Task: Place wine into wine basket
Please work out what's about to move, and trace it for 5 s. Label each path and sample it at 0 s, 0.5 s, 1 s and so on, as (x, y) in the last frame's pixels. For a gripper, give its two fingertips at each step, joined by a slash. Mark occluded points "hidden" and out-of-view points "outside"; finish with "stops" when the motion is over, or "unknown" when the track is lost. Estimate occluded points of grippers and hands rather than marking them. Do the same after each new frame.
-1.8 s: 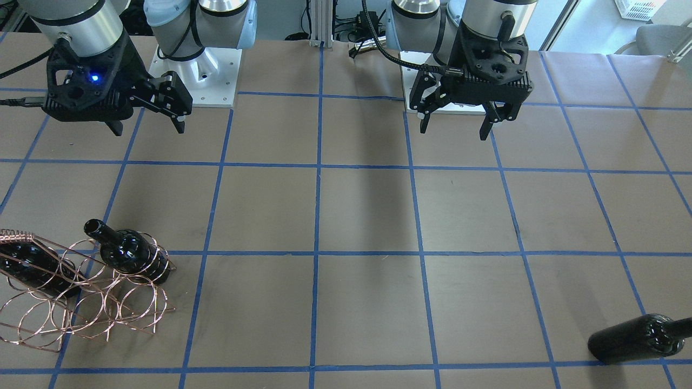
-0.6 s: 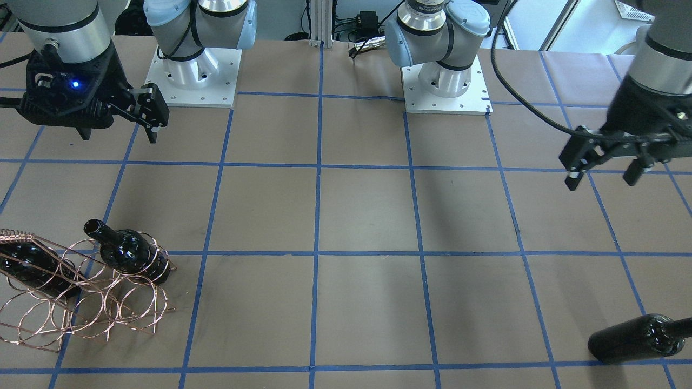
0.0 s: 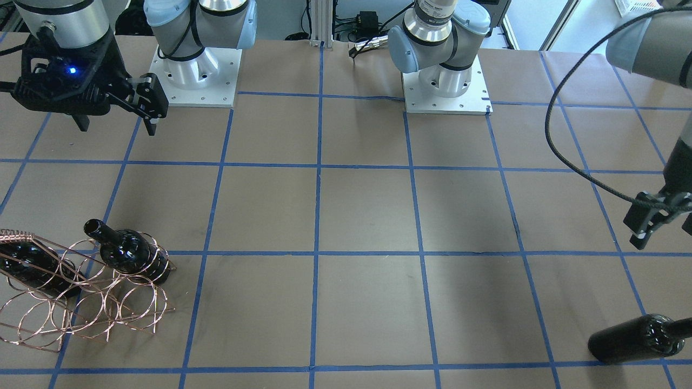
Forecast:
dark wine bottle: (644, 337) (644, 337) (644, 337) (644, 337) (644, 337) (644, 337) (646, 337) (620, 322) (590, 305) (497, 269) (399, 232)
robot's left gripper: (687, 238)/(641, 251) outside/(655, 297) outside/(666, 320) outside/(665, 323) outside/(670, 328) outside/(669, 332) outside/(679, 334) outside/(678, 324) (618, 294)/(599, 293) (504, 254)/(486, 254) (423, 222)/(405, 222)
robot's right gripper: (152, 127)/(90, 122) (154, 126)/(93, 122) (156, 129)/(95, 125) (163, 128)/(104, 125) (178, 123)/(120, 122) (183, 110)/(126, 111) (183, 100)/(125, 102) (182, 104)/(123, 105) (181, 107)/(122, 109) stops

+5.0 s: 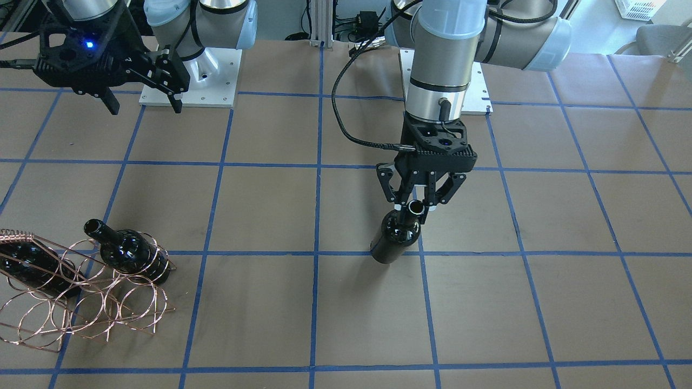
dark wine bottle: (398, 231) (390, 226) (385, 223) (383, 225) stops
robot's left gripper: (422, 222)/(404, 221) (403, 210)/(386, 211) (401, 212)/(384, 212) (401, 212)/(384, 213) (401, 214)/(384, 215) (400, 217)/(384, 218) (400, 219)/(383, 220) (404, 219)/(378, 221) (421, 209)/(372, 212) (462, 186)/(410, 189) (534, 173)/(485, 174)
robot's right gripper: (179, 109)/(121, 110) (176, 109)/(118, 109) (176, 107)/(118, 107) (176, 107)/(118, 106) (175, 103)/(117, 102) (175, 103)/(117, 101) (177, 104)/(119, 103) (177, 107)/(120, 108) (174, 106)/(115, 105) (168, 109)/(108, 108) (181, 133)/(123, 133)

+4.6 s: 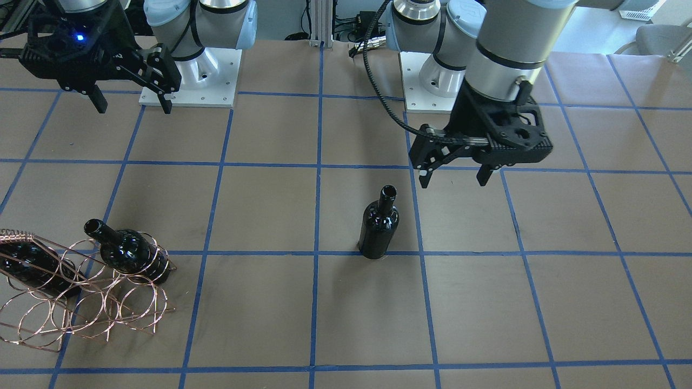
robot's left gripper: (474, 182)/(422, 185) (548, 173)/(499, 174) (594, 173)/(548, 175) (594, 174)/(550, 176) (586, 177)/(543, 179) (580, 181)/(538, 184) stops
robot's right gripper: (169, 111)/(109, 110) (182, 140)/(125, 141) (249, 152)/(191, 155) (331, 161)/(275, 164) (367, 169)/(315, 170) (388, 172)/(337, 172) (408, 184)/(359, 184) (408, 198)/(360, 198) (405, 205)/(362, 205) (401, 208)/(367, 208) (395, 210)/(378, 210)

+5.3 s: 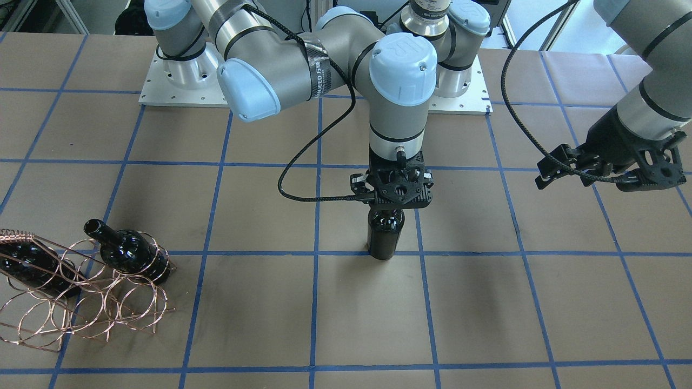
dark wine bottle: (385, 226) (326, 220) (266, 213) (200, 195) (132, 173) (64, 151) (59, 178) (54, 204) (49, 231) (54, 239) (59, 244)
robot's left gripper: (579, 183)/(538, 185) (571, 180)/(528, 182) (525, 163)/(477, 163) (463, 141)/(409, 134) (458, 116)/(401, 108) (497, 125)/(440, 120) (507, 133)/(452, 128) (507, 147)/(454, 144) stops
robot's right gripper: (396, 209)/(380, 210) (374, 208)/(357, 210) (289, 191)/(269, 194) (168, 166)/(144, 170) (124, 125)/(99, 129) (55, 116)/(29, 121) (9, 141)/outside (12, 181)/outside (25, 203)/outside (32, 215)/(7, 224) (37, 220)/(13, 228)

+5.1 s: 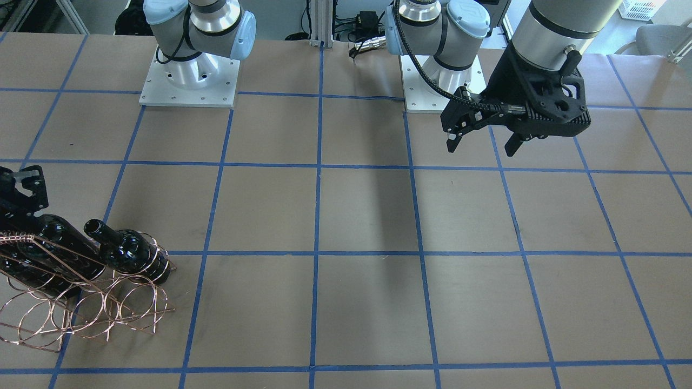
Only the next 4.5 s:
dark wine bottle: (61, 245) (66, 248) (71, 251) (77, 253) (82, 254) stops
robot's right gripper: (39, 221)/(15, 230) (45, 229)/(22, 238) (53, 234)/(31, 244) (59, 235)/(38, 244) (68, 234)/(47, 244) (71, 235)/(51, 244) (71, 228)/(40, 241) (69, 174)/(3, 192) (95, 125)/(30, 123) (153, 117)/(92, 110)

